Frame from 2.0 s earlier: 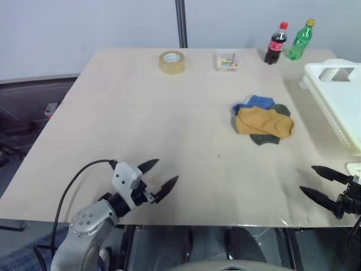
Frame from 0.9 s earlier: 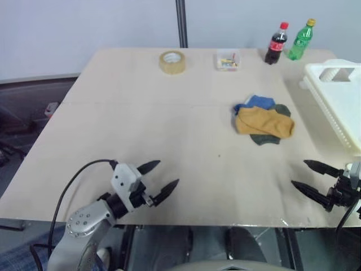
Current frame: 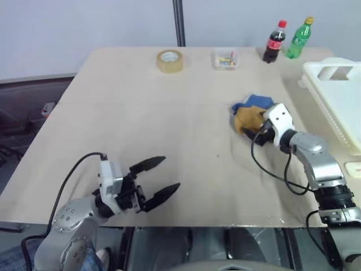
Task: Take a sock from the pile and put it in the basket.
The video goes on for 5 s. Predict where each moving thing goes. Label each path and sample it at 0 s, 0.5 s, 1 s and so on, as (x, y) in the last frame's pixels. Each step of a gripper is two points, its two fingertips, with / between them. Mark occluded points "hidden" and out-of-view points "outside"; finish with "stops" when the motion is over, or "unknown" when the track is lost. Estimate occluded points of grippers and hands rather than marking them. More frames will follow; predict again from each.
mustard yellow sock: (261, 121) (260, 121) (248, 128) (196, 131) (217, 148) (221, 153) (226, 153) (229, 152) (220, 160) (222, 168) (223, 169)
right gripper: (241, 128)/(259, 113) (250, 121)/(256, 119) (242, 139)/(245, 136) (198, 125)/(203, 121) (224, 141)/(231, 138) (234, 140)/(244, 135) (235, 134)/(247, 127) (242, 150)/(249, 135) (240, 164)/(245, 157) (244, 172)/(251, 166) (247, 160)/(255, 147)

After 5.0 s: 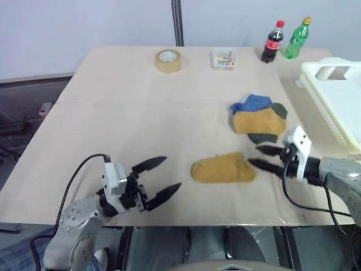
mustard yellow sock: (261, 123) (261, 123) (259, 121) (241, 127) (221, 133) (200, 140) (203, 141) (205, 142) (213, 147) (222, 160) (226, 168)
left gripper: (167, 157)/(182, 183) (163, 139)/(180, 164) (162, 141)/(179, 165) (163, 139)/(180, 160) (163, 137)/(180, 153) (163, 135)/(181, 147) (171, 139)/(185, 147) (178, 143)/(187, 146) (186, 149)/(194, 149) (193, 160)/(200, 161) (197, 165)/(205, 169)
right gripper: (247, 160)/(255, 147) (232, 131)/(244, 119) (237, 125)/(240, 122) (231, 128)/(234, 126) (225, 133)/(228, 131) (218, 137)/(222, 135) (221, 138)/(224, 137) (223, 139)/(227, 137) (234, 144)/(238, 143) (246, 158)/(250, 156) (248, 166)/(253, 162)

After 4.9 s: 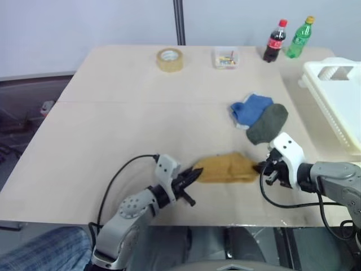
mustard yellow sock: (223, 169) (223, 169) (223, 169) (223, 169) (223, 169) (223, 169) (223, 169) (224, 168) (224, 168) (229, 167) (237, 168)
mustard yellow sock: (227, 168) (224, 167) (221, 167) (222, 167) (222, 167) (222, 167) (221, 166) (222, 166) (224, 165) (229, 164) (237, 166)
left gripper: (197, 166)/(204, 168) (196, 164)/(212, 174) (193, 162)/(215, 177) (187, 160)/(202, 172) (196, 165)/(207, 168) (206, 170)/(214, 169) (207, 175)/(216, 176) (208, 166)/(216, 164) (209, 156)/(216, 151) (216, 150)/(221, 145) (224, 147)/(228, 143)
right gripper: (252, 167)/(256, 165) (232, 164)/(239, 150) (219, 165)/(228, 146) (221, 165)/(229, 147) (220, 165)/(228, 147) (219, 165)/(228, 147) (219, 165)/(227, 147) (219, 164)/(227, 146) (218, 164)/(227, 146) (222, 164)/(229, 145) (259, 171)/(270, 154)

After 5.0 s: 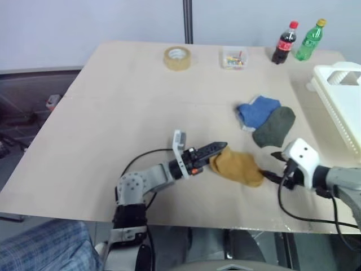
mustard yellow sock: (237, 168) (244, 170) (245, 171) (244, 171) (243, 170) (242, 169) (245, 168) (256, 167) (288, 144) (336, 106) (352, 108)
mustard yellow sock: (237, 166) (245, 169) (246, 169) (245, 169) (244, 168) (243, 167) (245, 167) (256, 165) (288, 142) (336, 105) (352, 107)
left gripper: (224, 147)/(228, 143) (239, 152)/(243, 148) (247, 156)/(251, 153) (247, 156)/(251, 154) (246, 157)/(250, 154) (244, 158)/(249, 158) (232, 157)/(243, 171) (228, 140)/(242, 163) (230, 136)/(245, 161) (234, 136)/(250, 162) (241, 129)/(258, 155)
right gripper: (259, 171)/(270, 154) (264, 165)/(277, 152) (248, 164)/(265, 149) (243, 164)/(262, 151) (243, 169)/(260, 159) (244, 172)/(251, 170) (246, 172)/(252, 169) (258, 169)/(263, 167) (292, 146)/(297, 143) (341, 109)/(346, 106) outside

